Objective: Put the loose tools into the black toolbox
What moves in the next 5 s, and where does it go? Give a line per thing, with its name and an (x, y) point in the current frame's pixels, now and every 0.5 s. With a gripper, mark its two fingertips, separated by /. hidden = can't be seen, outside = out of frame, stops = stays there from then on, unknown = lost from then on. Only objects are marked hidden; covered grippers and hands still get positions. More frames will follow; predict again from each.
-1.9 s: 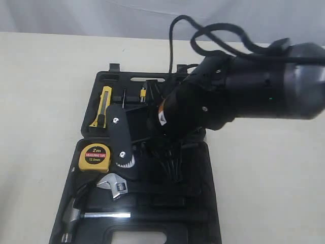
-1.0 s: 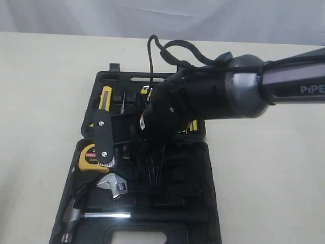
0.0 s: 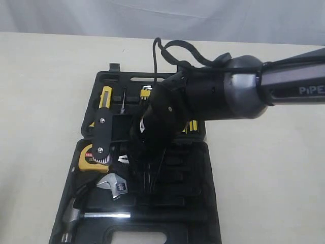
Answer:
black plastic toolbox: (140, 162) (140, 162) (140, 162) (140, 162) (140, 162) (140, 162) (140, 162) (141, 158) (145, 147) (152, 133) (159, 115)
orange and black pliers: (151, 160) (151, 160) hidden hidden (151, 160) (151, 160) (151, 160) (153, 154) (155, 148) hidden hidden
robot's right gripper: (133, 176)/(135, 142) (129, 151)/(131, 142) (123, 154)/(123, 154) (111, 220)/(111, 220) outside outside/(117, 236) outside/(134, 222) outside/(134, 216) (131, 220)/(134, 205) (127, 184)/(129, 172) (141, 100)/(143, 92)

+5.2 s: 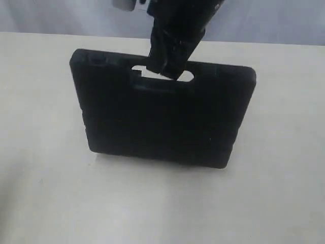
black plastic toolbox: (162, 108) (173, 106) stops
robot's right gripper: (154, 69)/(155, 63) (176, 67)/(177, 60) (174, 74)/(176, 59) (173, 74)/(177, 48) (180, 73)/(185, 54) (178, 41)/(187, 25) (249, 35)/(249, 34) (214, 149)/(214, 149) (217, 171)/(217, 171) outside outside

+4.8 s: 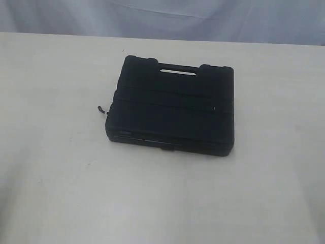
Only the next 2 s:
robot's right gripper: outside (307, 170)/(307, 170) stops

